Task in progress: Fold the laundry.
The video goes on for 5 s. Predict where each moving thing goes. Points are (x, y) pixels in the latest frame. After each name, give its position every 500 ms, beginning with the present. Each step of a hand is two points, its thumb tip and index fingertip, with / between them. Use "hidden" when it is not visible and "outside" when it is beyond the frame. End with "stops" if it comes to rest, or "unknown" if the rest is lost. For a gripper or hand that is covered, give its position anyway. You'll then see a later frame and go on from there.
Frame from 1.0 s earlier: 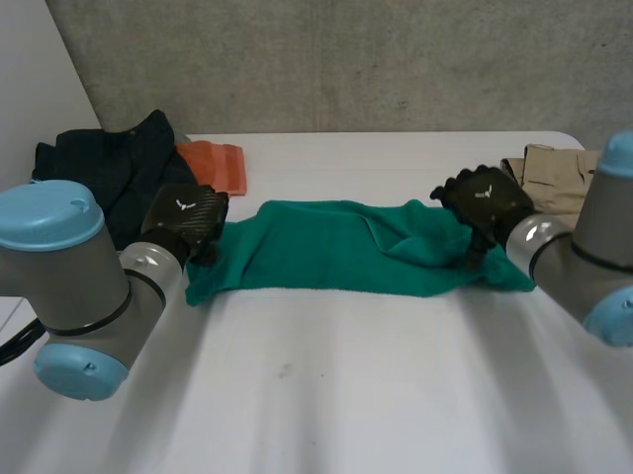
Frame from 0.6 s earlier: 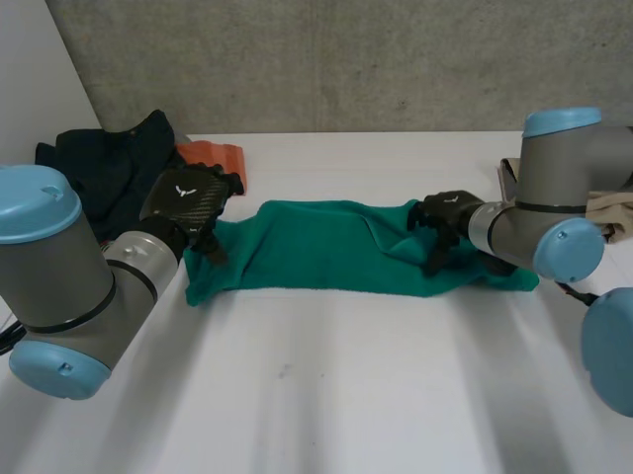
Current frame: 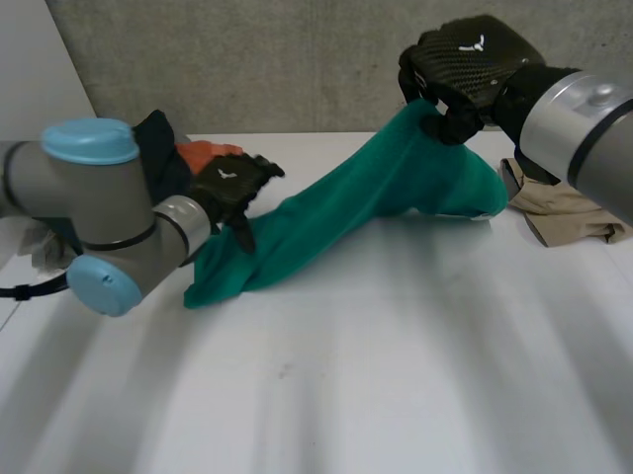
green towel: (351, 207) (371, 225) (435, 143) (417, 143) (412, 139) (411, 133) (420, 131) (369, 194) (326, 266) (331, 277) (353, 241)
left robot hand: (248, 250)/(283, 174) (309, 281)/(338, 237) outside (293, 226)/(315, 152) (319, 236)/(337, 160) (352, 247)/(365, 170) (390, 253)/(399, 193) (271, 163)/(281, 135) (235, 289)/(256, 222) (245, 300)/(273, 248) (249, 242)/(271, 208)
right robot hand: (426, 124)/(413, 103) (431, 113)/(417, 91) outside outside outside outside outside (494, 128)/(485, 102) (466, 249)/(447, 221) (452, 234)/(436, 211) (465, 160)/(452, 135)

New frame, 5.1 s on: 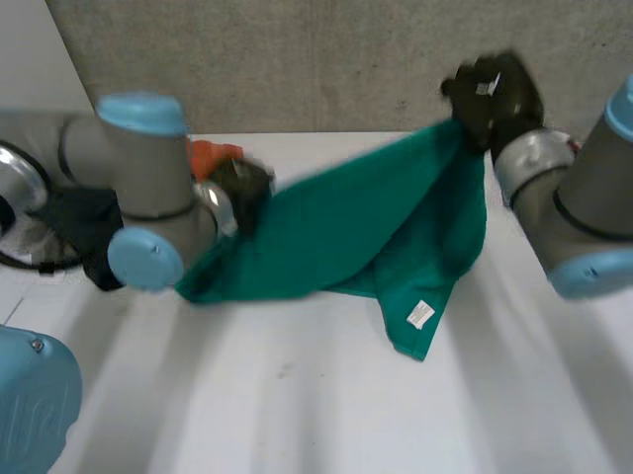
green towel: (358, 232) (330, 204) (322, 205) (329, 226) (331, 233) (331, 232) (333, 223) (336, 211) (331, 181) (312, 96) (339, 197)
left robot hand: (249, 229)/(269, 198) (222, 226)/(232, 194) (212, 239)/(229, 203) (215, 261)/(248, 221) (213, 265)/(248, 233) (215, 257)/(242, 238) (196, 228)/(215, 213) (155, 180)/(168, 160) (139, 140)/(146, 116) (123, 79)/(129, 55) (136, 159)/(148, 139)
right robot hand: (469, 144)/(456, 118) (460, 195)/(445, 168) (457, 237)/(440, 209) (456, 274)/(437, 244) (460, 287)/(440, 258) (463, 285)/(444, 256) (482, 263)/(464, 236) (520, 199)/(506, 176) (530, 148)/(517, 127) (507, 138)/(497, 114) (486, 255)/(481, 198)

